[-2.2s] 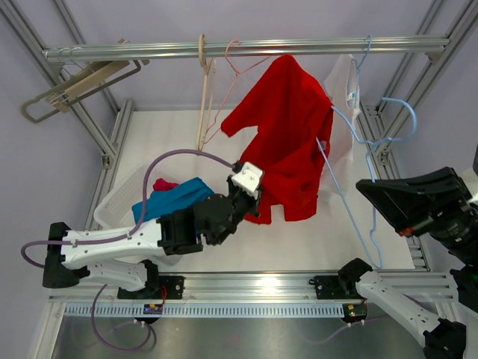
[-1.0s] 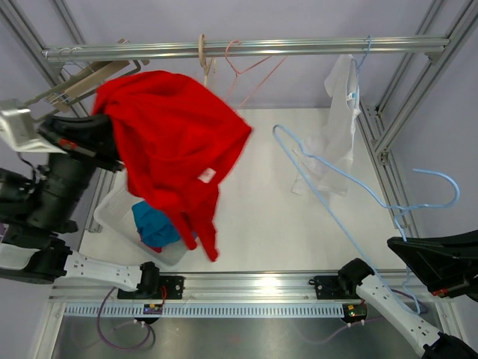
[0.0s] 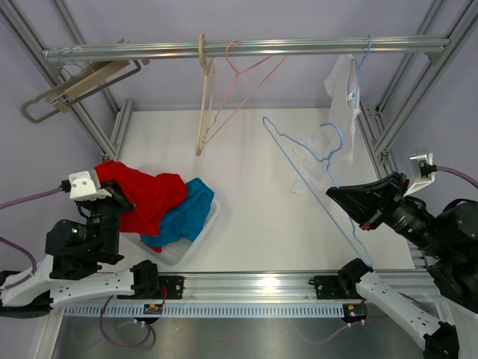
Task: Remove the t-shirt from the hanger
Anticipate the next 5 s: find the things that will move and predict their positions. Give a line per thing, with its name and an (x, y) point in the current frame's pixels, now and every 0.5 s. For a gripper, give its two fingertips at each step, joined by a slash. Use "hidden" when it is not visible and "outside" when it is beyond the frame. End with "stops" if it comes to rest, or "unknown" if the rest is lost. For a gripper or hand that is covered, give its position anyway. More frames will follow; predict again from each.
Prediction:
red t-shirt: (140, 197) (155, 204) (153, 205) (149, 208) stops
white t-shirt: (333, 133) (333, 133) (333, 133) (333, 133) (333, 133) (333, 133) (333, 133) (332, 132) (331, 132) (322, 160) (329, 151)
blue wire hanger: (322, 182) (303, 156) (293, 128) (303, 97) (295, 96) stops
blue wire hanger: (356, 96) (356, 96) (356, 96) (356, 96) (356, 96) (356, 96) (355, 96) (355, 95) (357, 102) (343, 139) (363, 131)
robot's left gripper: (120, 175)/(120, 175) (142, 187)/(142, 187) (124, 200)/(149, 183) (115, 194)/(143, 181) (168, 179)/(191, 181) (188, 181)/(208, 191) (197, 192)/(214, 207) (199, 193)/(216, 209) (213, 195)/(228, 212) (262, 217)/(276, 240) (315, 226)/(336, 251)
robot's right gripper: (328, 187)/(328, 187) (303, 153)/(303, 153) (289, 122)/(289, 122) (304, 84)/(304, 84) (292, 94)/(292, 94) (325, 95)/(337, 98) (350, 80)/(361, 83) (357, 81)/(357, 81) (364, 88)/(364, 88) (338, 136)/(338, 136) (366, 125)/(366, 125)

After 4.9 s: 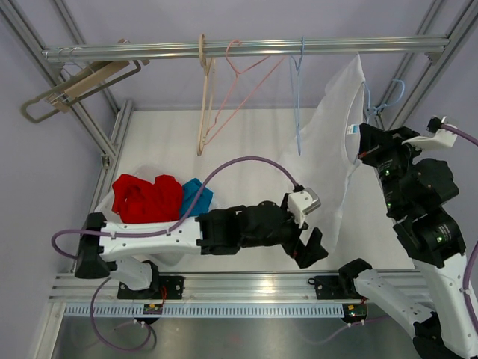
white t-shirt: (328, 152) (334, 146) (317, 153) (363, 181) (339, 208) (254, 209) (148, 185) (170, 206) (170, 208) (171, 211) (167, 210)
blue wire hanger: (297, 96) (299, 96) (294, 96) (298, 96) (297, 96) (297, 96) (294, 96) (298, 96) (296, 95) (307, 93) (302, 95)
blue wire hanger: (362, 131) (368, 135) (346, 131) (417, 219) (411, 247) (387, 251) (357, 231) (340, 212) (336, 183) (337, 161) (326, 159)
robot's left gripper: (308, 227)/(327, 252) (336, 229)/(337, 230) (308, 262)/(308, 262) (317, 206)/(318, 207) (349, 172)/(349, 173) (228, 169)/(228, 169) (137, 148)/(138, 148) (157, 182)/(157, 182) (152, 177)/(152, 177) (142, 202)/(157, 192) (124, 202)/(147, 187)
robot's right gripper: (364, 124)/(364, 124) (372, 131)/(372, 131) (357, 109)/(357, 109) (477, 217)/(477, 217) (474, 271)/(474, 271) (422, 249)/(422, 249) (380, 224)/(380, 224) (355, 196)/(355, 196) (352, 169)/(352, 169) (348, 144)/(348, 144) (332, 137)/(332, 137)

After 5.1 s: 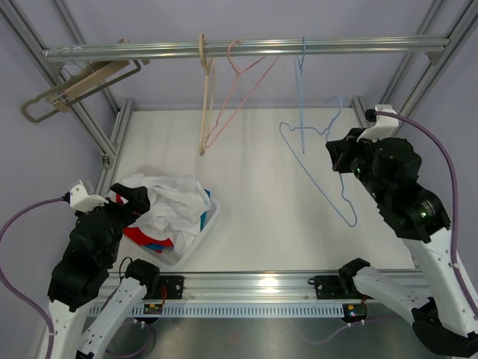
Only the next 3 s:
blue wire hanger: (325, 159) (356, 149) (353, 125) (350, 101) (338, 103) (335, 94) (331, 96)
robot's left gripper: (121, 202)/(144, 187) (115, 191)/(140, 186) (150, 186)/(175, 194) (164, 191)/(187, 202) (166, 190)/(189, 201) (167, 186)/(190, 198) (167, 186)/(190, 198)
robot's right gripper: (329, 143)/(329, 143) (381, 134)/(381, 134) (340, 105)/(340, 105) (345, 86)/(345, 86) (339, 89)/(339, 89) (341, 76)/(341, 76) (330, 85)/(336, 86)

